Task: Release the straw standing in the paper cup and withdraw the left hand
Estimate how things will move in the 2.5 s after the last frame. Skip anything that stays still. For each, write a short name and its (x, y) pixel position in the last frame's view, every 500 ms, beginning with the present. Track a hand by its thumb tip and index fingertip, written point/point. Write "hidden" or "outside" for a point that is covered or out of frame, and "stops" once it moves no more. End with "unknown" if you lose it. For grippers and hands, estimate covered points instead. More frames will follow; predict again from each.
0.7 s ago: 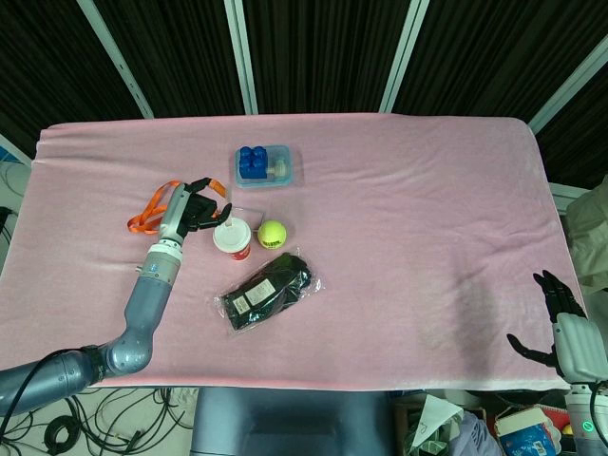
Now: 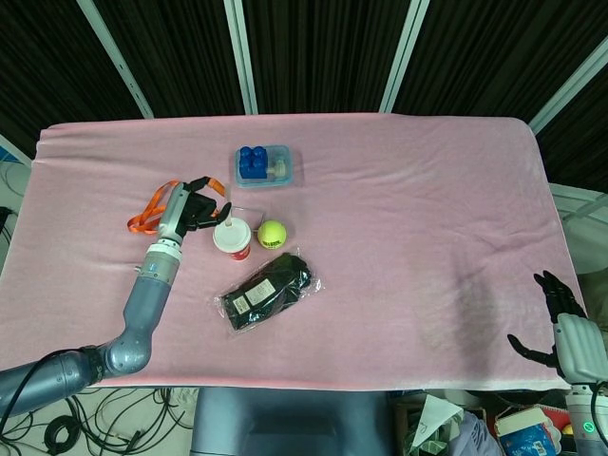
left hand: (230, 202)/(224, 195) (229, 203)/(223, 195) (232, 207)/(226, 197) (232, 213)/(225, 187) (207, 226)/(198, 186) (170, 255)/(156, 186)

